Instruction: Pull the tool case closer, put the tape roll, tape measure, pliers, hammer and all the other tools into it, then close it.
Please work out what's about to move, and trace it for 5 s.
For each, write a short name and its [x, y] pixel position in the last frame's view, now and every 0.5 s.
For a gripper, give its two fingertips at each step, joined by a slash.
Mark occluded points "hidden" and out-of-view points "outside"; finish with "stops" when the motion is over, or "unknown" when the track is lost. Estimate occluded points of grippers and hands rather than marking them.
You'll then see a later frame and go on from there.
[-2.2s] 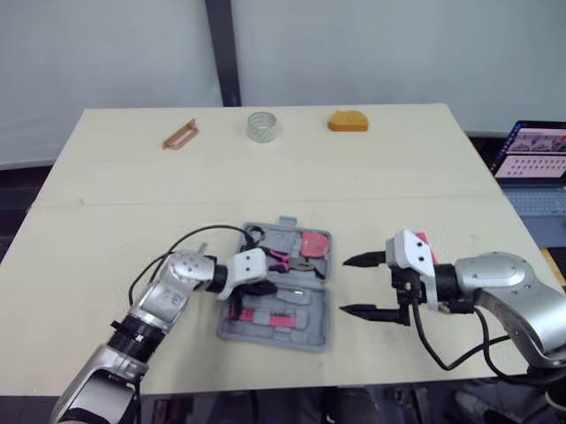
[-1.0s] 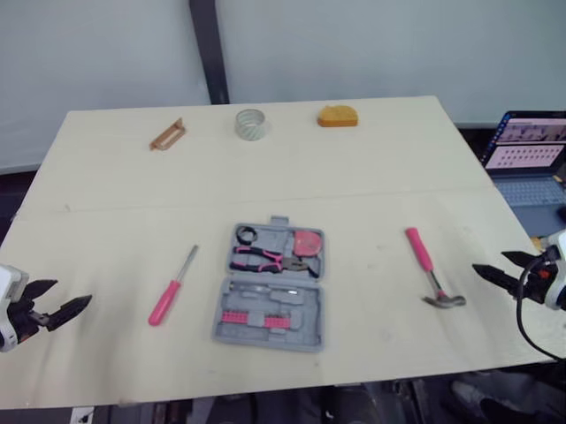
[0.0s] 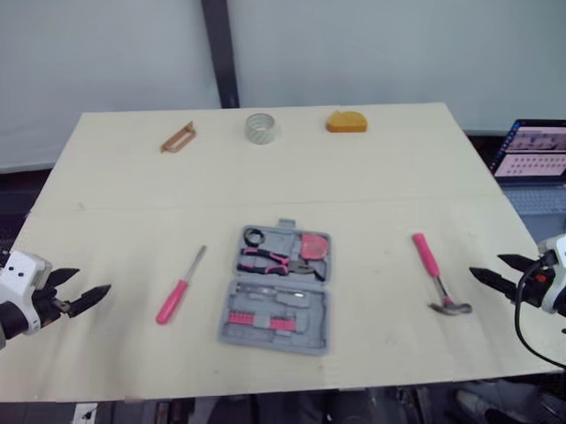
left gripper: [80, 269]/[111, 284] [86, 264]/[117, 280] [106, 258]/[131, 273] [158, 254]/[166, 261] [132, 260]/[146, 267] [67, 273]/[101, 288] [179, 257]/[195, 292] [271, 255]/[274, 302] [284, 253]/[284, 302] [292, 252]/[291, 299] [280, 240]/[284, 287]
right gripper: [497, 256]/[469, 269] [500, 256]/[471, 268] [488, 252]/[460, 265] [436, 241]/[413, 261] [458, 250]/[433, 266] [512, 266]/[482, 276] [472, 283]/[444, 294] [468, 286]/[437, 292] [466, 288]/[441, 293] [460, 290]/[440, 296] [447, 291]/[443, 294]

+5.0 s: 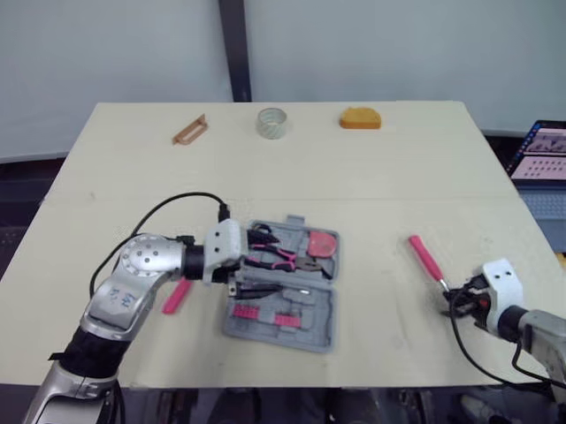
pink-handled hammer: [440, 277] [321, 272] [285, 294] [282, 297] [279, 298] [278, 299] [277, 300] stops
left gripper: [280, 240]/[284, 287] [212, 257]/[225, 299] [197, 274]/[212, 315] [202, 269]/[217, 310] [203, 269]/[218, 311] [204, 268]/[218, 310] [205, 267]/[219, 309] [208, 267]/[222, 308] [215, 266]/[228, 309] [222, 266]/[234, 309] [226, 266]/[238, 309]
right gripper: [447, 291]/[443, 294] [341, 275]/[338, 283] [305, 290]/[303, 298] [305, 293]/[303, 301] [302, 294]/[300, 303] [300, 291]/[296, 309] [299, 289]/[292, 315] [294, 288]/[286, 316] [284, 291]/[279, 310] [273, 294]/[272, 303] [267, 297]/[267, 300]

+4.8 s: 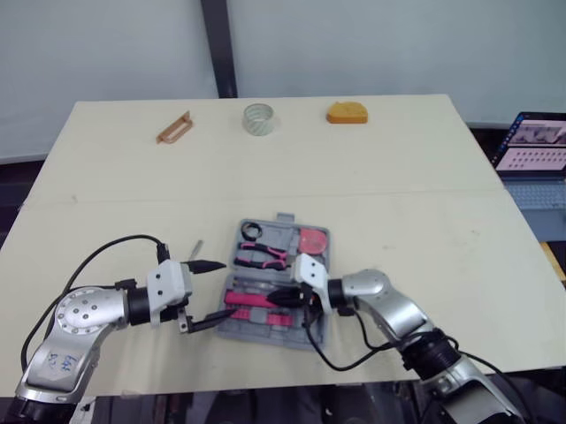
pink-handled screwdriver: [179, 279] [179, 282] [180, 284] [179, 283] [177, 283] [177, 283] [184, 278] [183, 279] [185, 269] [187, 259] [241, 297]
left gripper: [226, 266]/[238, 309] [226, 267]/[238, 310] [218, 264]/[232, 306] [165, 258]/[187, 290] [80, 276]/[114, 296] [89, 279]/[122, 297] [155, 279]/[184, 296] [164, 275]/[195, 288] [172, 266]/[191, 278] [180, 257]/[188, 268] [225, 294]/[226, 303]
right gripper: [267, 296]/[267, 299] [267, 298]/[267, 302] [279, 291]/[277, 299] [352, 254]/[339, 279] [456, 259]/[431, 274] [437, 258]/[417, 278] [335, 236]/[327, 274] [321, 234]/[316, 278] [327, 239]/[323, 283] [333, 245]/[330, 288] [350, 279]/[352, 326]

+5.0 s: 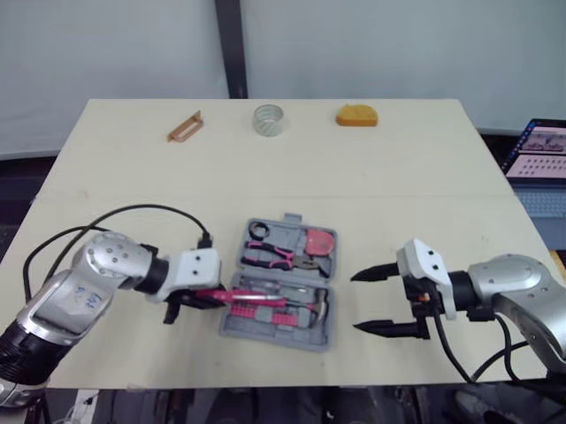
grey tool case: [283, 283] [286, 282] [288, 282] [289, 282] [289, 282] [289, 282] [291, 278] stops
pink-handled hammer: [279, 300] [283, 300] [287, 301] [287, 301] [287, 301] [287, 301] [289, 295] stops
pink-handled screwdriver: [241, 297] [259, 320] [272, 326] [282, 327] [284, 329] [285, 329] [285, 325] [285, 320] stops
left gripper: [225, 294]/[226, 303] [241, 315]/[242, 324] [258, 322]/[259, 331] [269, 324]/[270, 333] [272, 325]/[273, 335] [273, 325]/[275, 335] [280, 310]/[275, 351] [279, 300]/[274, 346] [280, 299]/[278, 316] [275, 306]/[275, 310] [271, 316]/[271, 319]
right gripper: [350, 279]/[352, 326] [351, 292]/[355, 341] [352, 295]/[354, 343] [352, 294]/[354, 342] [352, 294]/[354, 341] [352, 293]/[353, 339] [351, 293]/[353, 339] [350, 294]/[352, 341] [349, 290]/[350, 336] stops

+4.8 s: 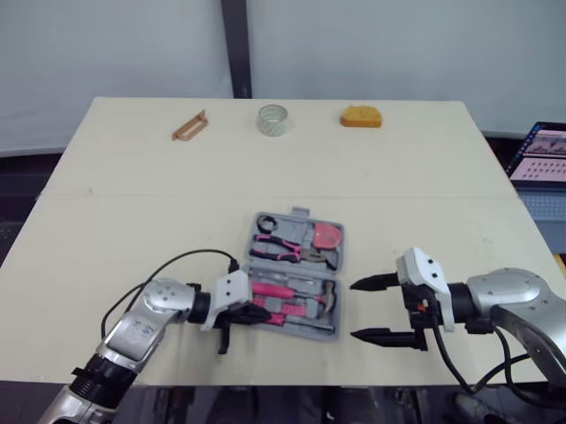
left gripper: [271, 314]/[271, 317] [273, 318]/[273, 322] [275, 322]/[275, 326] [276, 322]/[276, 326] [277, 320]/[277, 324] [278, 319]/[277, 322] [278, 317]/[277, 321] [277, 317]/[277, 321] [278, 318]/[278, 322] [253, 293]/[259, 309] [159, 269]/[181, 296]
right gripper: [349, 287]/[350, 334] [349, 288]/[350, 334] [349, 287]/[350, 334] [348, 286]/[349, 332] [349, 287]/[350, 333] [349, 288]/[350, 334] [349, 289]/[350, 335] [349, 289]/[350, 335] [349, 288]/[350, 333] [367, 278]/[362, 317] [415, 263]/[399, 288]

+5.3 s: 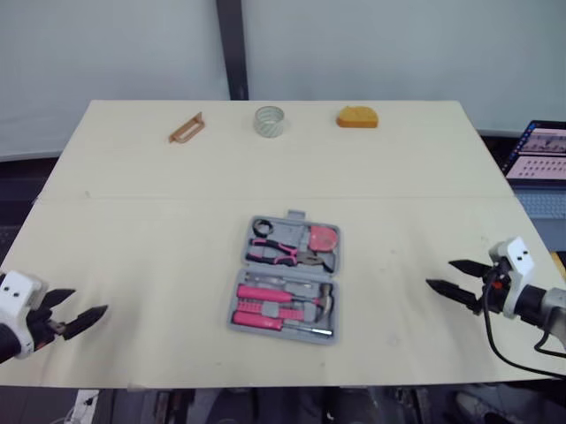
grey tool case: [287, 278] [287, 278] [285, 278] [287, 278] [288, 277] [287, 291] [286, 306] [285, 314] stops
pink-handled hammer: [285, 297] [285, 297] [283, 297] [286, 297] [287, 296] [287, 312] [286, 329] [286, 337] stops
pink-handled screwdriver: [281, 325] [281, 325] [279, 325] [283, 326] [286, 324] [287, 342] [287, 361] [287, 371] stops
left gripper: [76, 290]/[108, 306] [103, 275]/[130, 292] [213, 271]/[214, 274] [243, 266]/[243, 269] [249, 264]/[249, 267] [246, 282]/[246, 284] [242, 298]/[242, 300] [241, 306]/[241, 307] stops
right gripper: [448, 262]/[425, 281] [436, 253]/[414, 272] [357, 268]/[356, 271] [335, 276]/[335, 278] [332, 274]/[332, 276] [330, 285]/[330, 287] [329, 299]/[329, 301] [329, 306]/[329, 307] stops

